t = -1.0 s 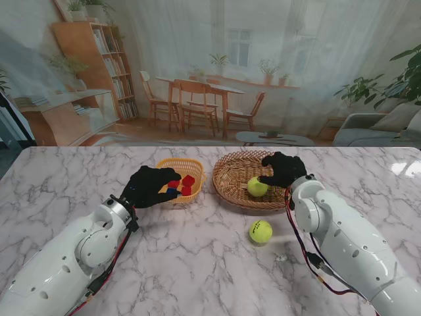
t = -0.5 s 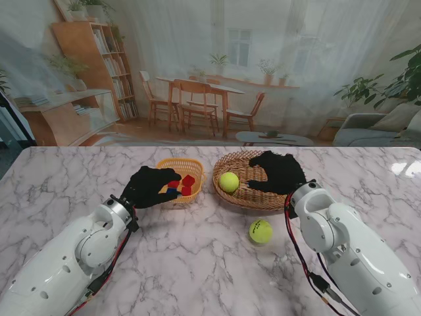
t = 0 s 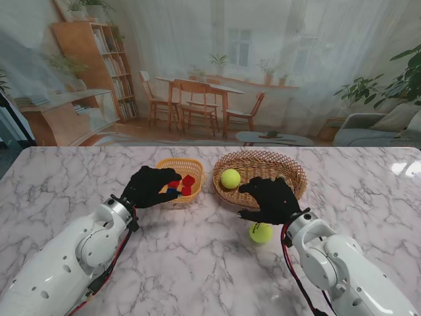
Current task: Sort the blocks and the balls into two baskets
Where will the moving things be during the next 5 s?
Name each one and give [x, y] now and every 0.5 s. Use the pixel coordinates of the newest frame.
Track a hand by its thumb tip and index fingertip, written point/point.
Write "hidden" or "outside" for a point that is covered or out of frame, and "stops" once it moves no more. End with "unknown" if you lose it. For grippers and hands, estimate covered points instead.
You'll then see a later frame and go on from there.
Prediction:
yellow tennis ball with black lettering: [261, 232] [261, 232] [261, 232] [261, 232] [261, 234] [261, 233] [261, 226] [263, 206] [275, 182] [279, 173] [281, 178]
right robot hand: [237, 214]/[239, 190] [237, 236]/[239, 213] [240, 241]/[243, 219] [244, 245]/[245, 222] [249, 245]/[248, 225] [250, 245]/[248, 226] [251, 238]/[248, 218] [254, 218]/[250, 199] [266, 193]/[263, 176] [270, 184]/[268, 168] [266, 179]/[268, 164]

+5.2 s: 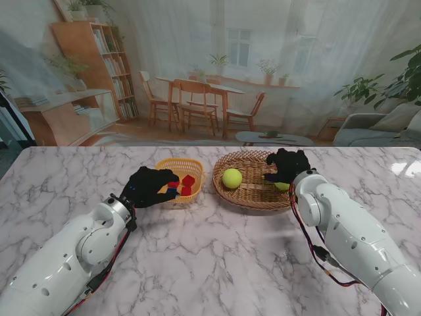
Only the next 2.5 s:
left robot hand: [179, 194]/[178, 179] [180, 194]/[180, 179] [182, 194]/[182, 178] [183, 194]/[184, 178] [186, 194]/[187, 176] [187, 194]/[190, 173]
right robot hand: [264, 177]/[268, 163] [248, 184]/[252, 168] [232, 191]/[236, 174] [227, 197]/[232, 178] [228, 196]/[230, 177] [223, 197]/[224, 177]

